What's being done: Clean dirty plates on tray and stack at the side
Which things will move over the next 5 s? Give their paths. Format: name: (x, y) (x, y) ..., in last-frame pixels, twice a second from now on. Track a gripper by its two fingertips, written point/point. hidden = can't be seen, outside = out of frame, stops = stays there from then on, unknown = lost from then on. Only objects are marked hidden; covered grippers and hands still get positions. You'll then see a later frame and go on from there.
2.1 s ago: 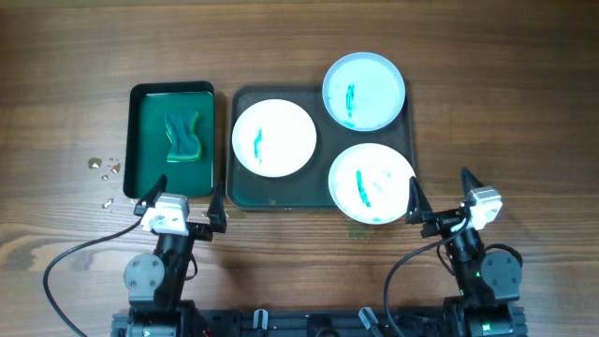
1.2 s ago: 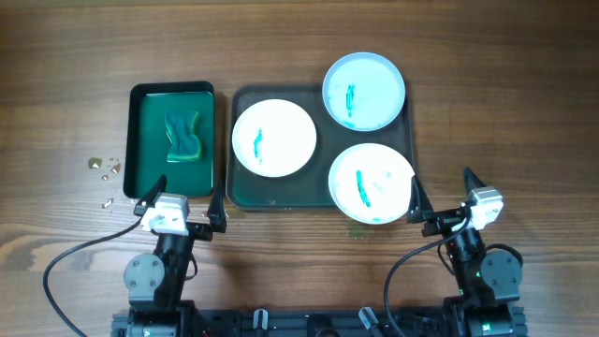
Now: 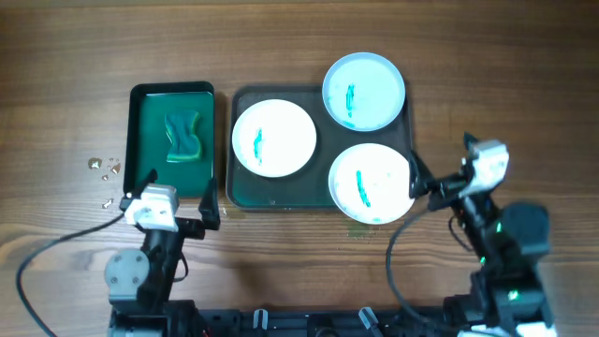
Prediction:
green sponge: (183, 137) (183, 137) (183, 137) (183, 137) (183, 137) (183, 137) (183, 137) (183, 138) (186, 123) (222, 118) (259, 140)
robot's left gripper: (157, 170)/(210, 176) (150, 142)/(204, 139) (182, 148)/(227, 140) (159, 136)/(202, 124) (151, 137)/(194, 125) (154, 139)/(192, 129) (161, 128)/(186, 123) (180, 136)/(187, 135) (182, 131)/(182, 131) (228, 106)/(228, 106) (260, 136)/(260, 136)
robot's right gripper: (411, 148)/(462, 133) (397, 127)/(444, 115) (375, 112)/(408, 114) (323, 129)/(344, 131) (314, 136)/(320, 137) (313, 137)/(314, 137) stops

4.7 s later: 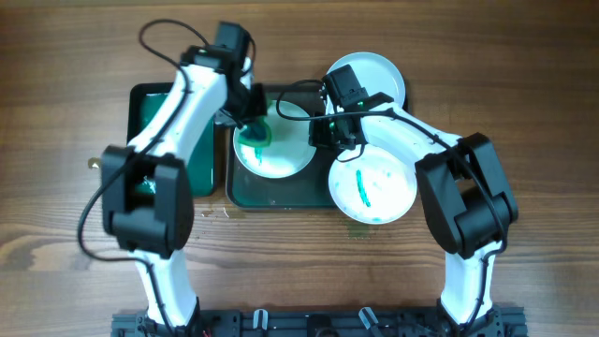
green sponge: (255, 130) (262, 146) (271, 143) (280, 139) (288, 136) (296, 137) (292, 138) (246, 129) (210, 108) stops
white plate: (274, 139) (276, 140) (276, 139) (277, 139) (277, 138) (277, 139) (276, 139) (277, 140) (286, 136) (302, 109) (315, 104)
robot's left gripper: (254, 120)/(254, 120) (269, 140)/(270, 140) (276, 146)/(276, 146) (257, 130)/(258, 130) (287, 126)/(287, 126) (263, 141)/(263, 141) (302, 120)/(302, 120) (241, 117)/(241, 117) (205, 94)/(205, 94) stops
robot's right gripper: (314, 140)/(314, 140) (315, 141)/(315, 141) (315, 141)/(315, 141) (314, 141)/(315, 141) (315, 140)/(316, 140) (315, 141)/(315, 141) (315, 141)/(315, 141) (315, 141)/(315, 141) (327, 129)/(327, 129) (345, 102)/(345, 102) (342, 98)/(342, 98)

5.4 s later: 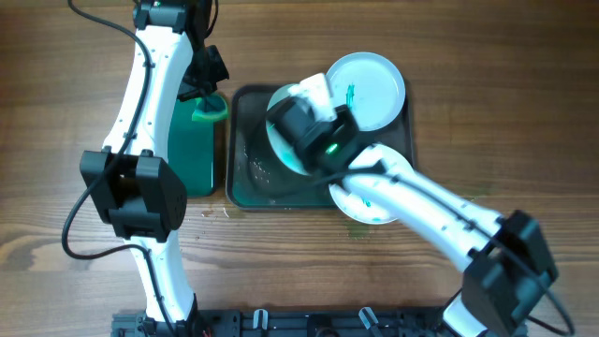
green sponge: (210, 108) (211, 108) (213, 107) (215, 106) (218, 106) (218, 106) (218, 106) (218, 106) (222, 106) (230, 107) (233, 108)
white plate: (301, 129) (431, 94) (458, 112) (461, 126) (464, 139) stops
white plate: (373, 183) (373, 183) (373, 183) (373, 183) (373, 183) (373, 183) (361, 180) (323, 159) (295, 143) stops
robot's left gripper: (205, 93)/(205, 93) (205, 93)/(206, 93) (213, 91)/(214, 91) (214, 91)/(214, 91) (214, 91)/(214, 91) (214, 91)/(214, 91) (214, 91)/(214, 91) (214, 91)/(214, 91) (214, 91)/(215, 91) (230, 92)/(230, 92) (230, 92)/(230, 92)
robot's right gripper: (337, 115)/(337, 115) (473, 112)/(473, 112) (501, 158)/(502, 159) (487, 150)/(499, 161) (429, 175)/(442, 182) (410, 189)/(423, 194) (414, 195)/(414, 195) (360, 153)/(360, 153) (329, 154)/(329, 154) (326, 141)/(338, 145) (330, 143)/(331, 143)

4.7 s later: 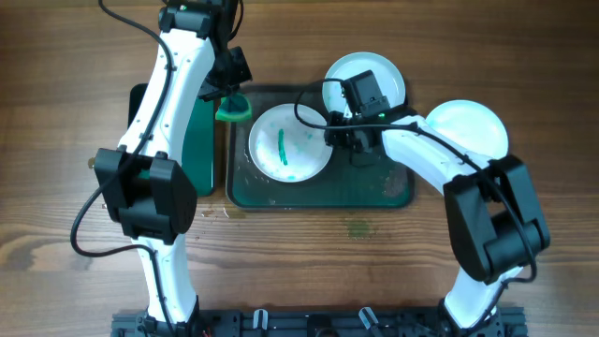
green sponge: (233, 108) (241, 117) (275, 151) (283, 153) (262, 148) (295, 149) (293, 133) (266, 154) (312, 153) (286, 143) (274, 158)
white plate: (290, 143) (291, 141) (289, 142) (289, 143) (285, 144) (285, 146) (285, 146) (284, 158) (284, 149) stops
robot's left gripper: (230, 92)/(230, 92) (233, 98)/(233, 98) (279, 145)/(279, 145) (299, 142)/(299, 142) (255, 136)/(255, 136) (295, 146)/(295, 146) (293, 121)/(294, 121) (261, 143)/(261, 143) (314, 143)/(314, 143) (279, 131)/(279, 131) (274, 159)/(274, 159)
robot's right gripper: (327, 135)/(336, 137) (330, 144)/(330, 144) (329, 145)/(329, 145) (329, 145)/(329, 145) (326, 145)/(326, 145) stops

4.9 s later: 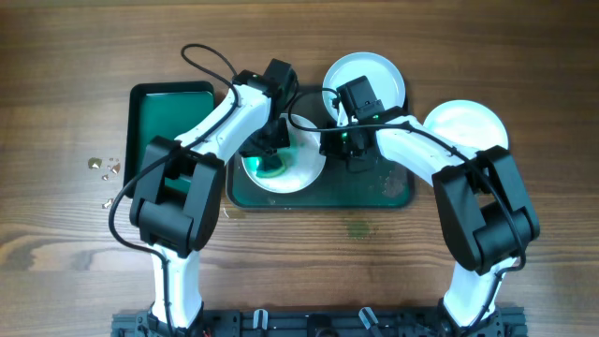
green sponge: (269, 162) (296, 144) (273, 126) (244, 112) stops
white plate: (284, 154) (284, 148) (284, 147) (286, 147) (304, 135) (332, 110) (350, 106) (329, 136) (360, 147) (440, 134) (471, 130)
robot's left gripper: (266, 156)/(266, 156) (301, 134)/(301, 134) (262, 138)/(262, 138) (238, 95)/(238, 95) (239, 96)/(239, 96) (239, 96)/(239, 96) (239, 96)/(239, 96) (239, 96)/(239, 96) (239, 96)/(239, 95) (239, 94)/(239, 94) (248, 95)/(248, 95)
robot's right gripper: (323, 147)/(323, 148) (323, 147)/(323, 147) (323, 147)/(323, 147) (323, 149)/(323, 149) (352, 134)/(352, 134) (372, 113)/(373, 113) (382, 107)/(382, 107) (354, 126)/(355, 126) (401, 114)/(401, 114) (516, 138)/(516, 138) (498, 141)/(518, 157)

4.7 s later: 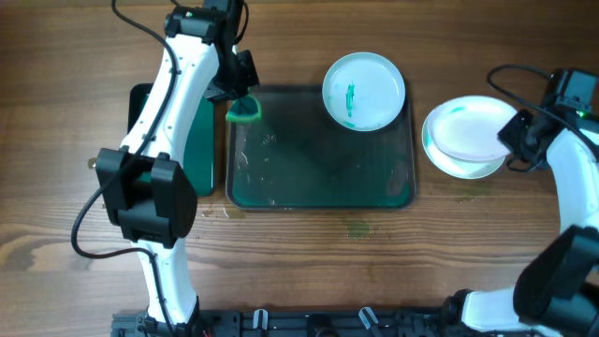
green sponge: (243, 109) (246, 108) (249, 108) (251, 108) (251, 108) (255, 109) (273, 119) (287, 141) (321, 134) (310, 140) (314, 144)
pale blue plate: (363, 91) (363, 91) (363, 91) (354, 116) (346, 139) (338, 141) (305, 140) (306, 133) (308, 134) (304, 138) (300, 136)
robot's left gripper: (241, 94)/(241, 94) (248, 95)/(248, 94) (248, 93)/(248, 93) (248, 92)/(249, 92) (248, 92)/(249, 92) (249, 92)/(249, 92) (275, 104)/(275, 104) (286, 132)/(287, 132) (327, 132)/(327, 132) (279, 125)/(279, 125) (322, 139)/(322, 139)
robot's right gripper: (517, 145)/(517, 145) (476, 112)/(493, 127) (394, 100)/(411, 111) (389, 133)/(391, 134) (371, 145)/(387, 148) (378, 135)/(378, 135) (343, 143)/(343, 143) (344, 138)/(344, 138) (347, 137)/(347, 137) (339, 137)/(339, 138) (340, 139)/(340, 139)

